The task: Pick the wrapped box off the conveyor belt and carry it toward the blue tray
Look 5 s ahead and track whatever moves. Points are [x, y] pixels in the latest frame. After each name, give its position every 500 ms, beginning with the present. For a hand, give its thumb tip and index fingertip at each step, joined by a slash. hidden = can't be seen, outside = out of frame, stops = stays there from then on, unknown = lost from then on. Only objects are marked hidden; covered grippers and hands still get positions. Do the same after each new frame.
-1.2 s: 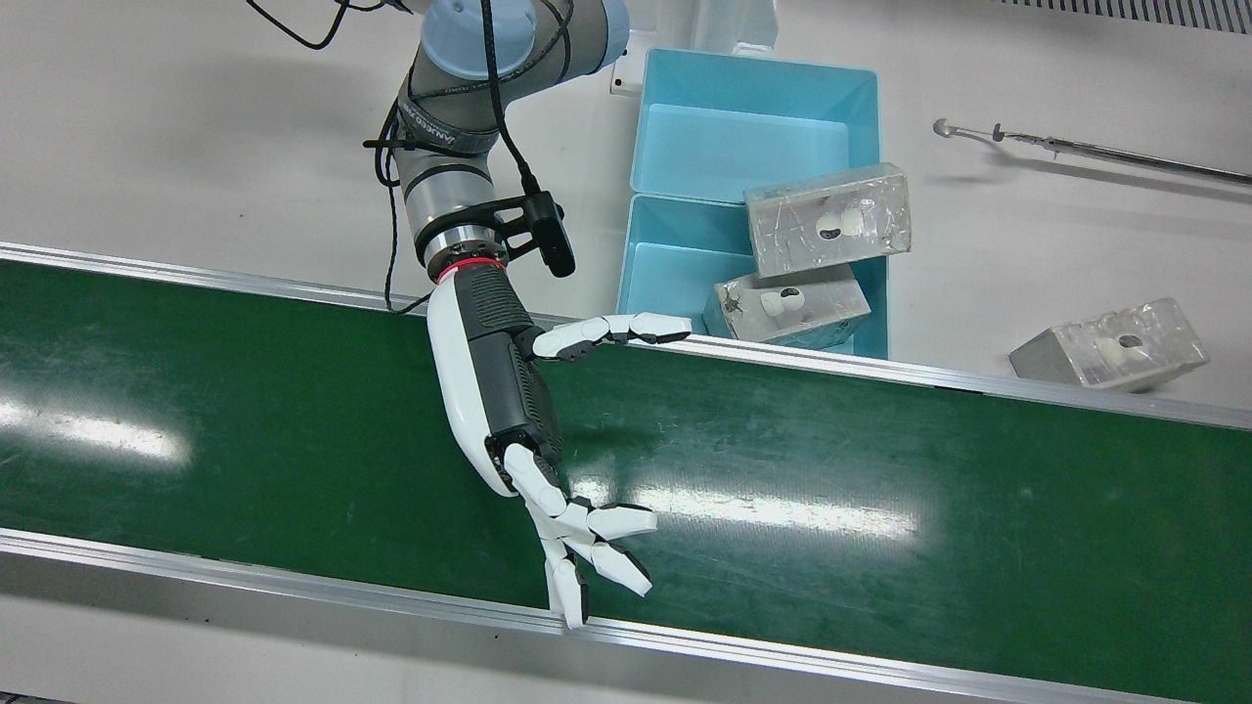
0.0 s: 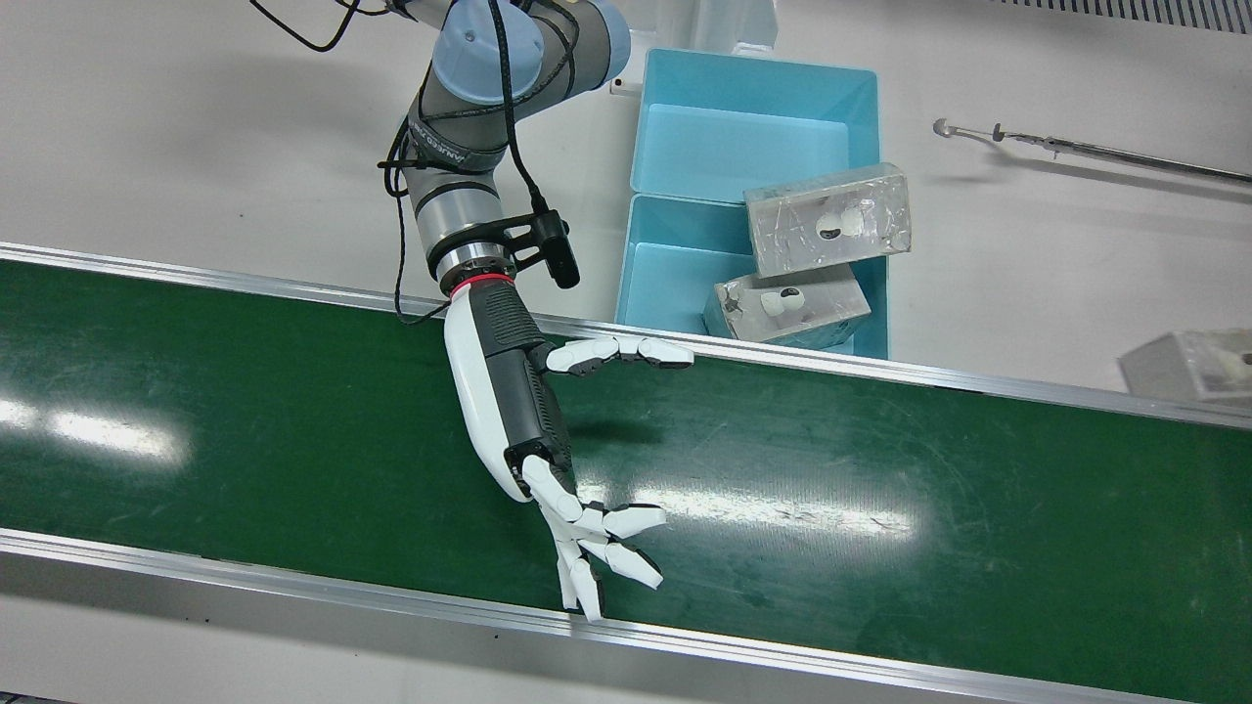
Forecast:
plastic-wrapped white box: [1213, 370] [1215, 440] [1216, 510] [1177, 527] [1111, 514] [1045, 505] [979, 495] [914, 485] [828, 472] [741, 460] [718, 432]
five-fingered robot hand: [692, 358]/[665, 516] [640, 330]/[597, 505] [588, 302]/[528, 493] [617, 341]/[562, 530] [670, 369]/[628, 555] [699, 364]/[662, 551] [702, 363]/[667, 546] [704, 362]/[671, 542] [707, 365]/[673, 549] [710, 368]/[675, 555] [703, 362]/[676, 502]

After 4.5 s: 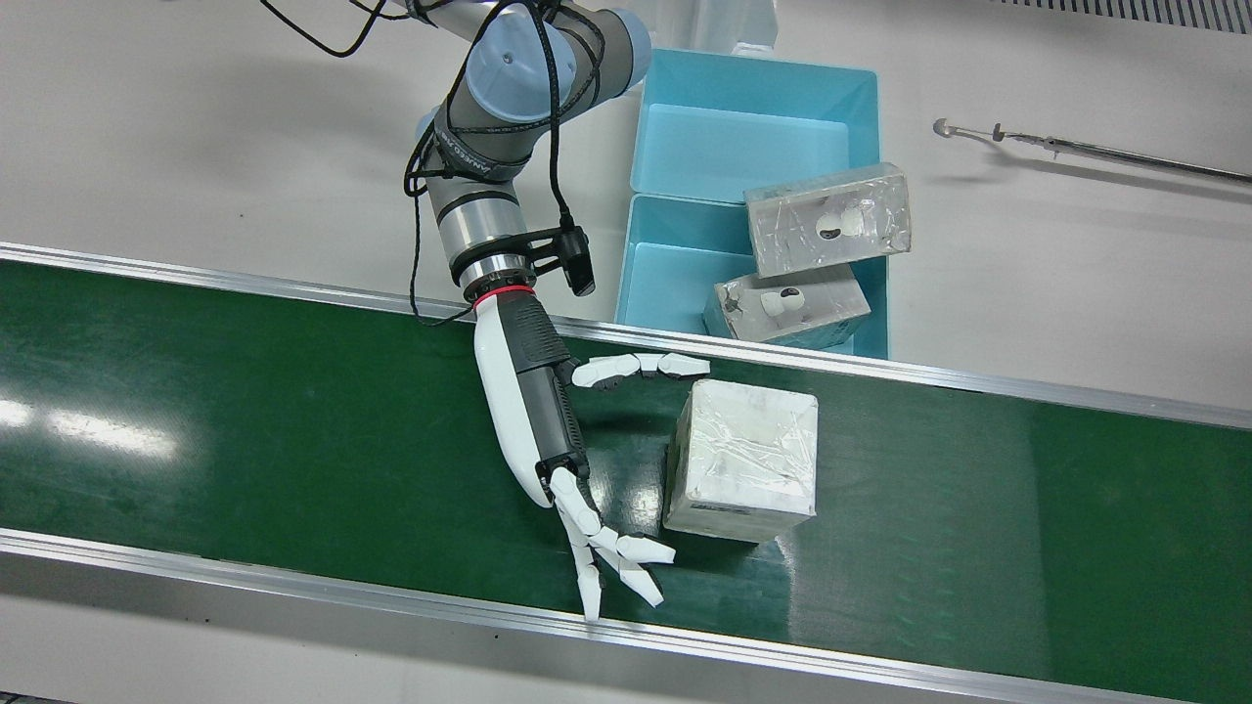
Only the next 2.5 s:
plastic-wrapped white box: [741, 460] [718, 432] [694, 405] [747, 330] [799, 255] [841, 196]
five-fingered robot hand: [710, 368]/[675, 555] [703, 362]/[676, 502] [696, 356]/[677, 448] [740, 283]/[733, 376] [783, 211]/[790, 304] [818, 153]/[835, 246]

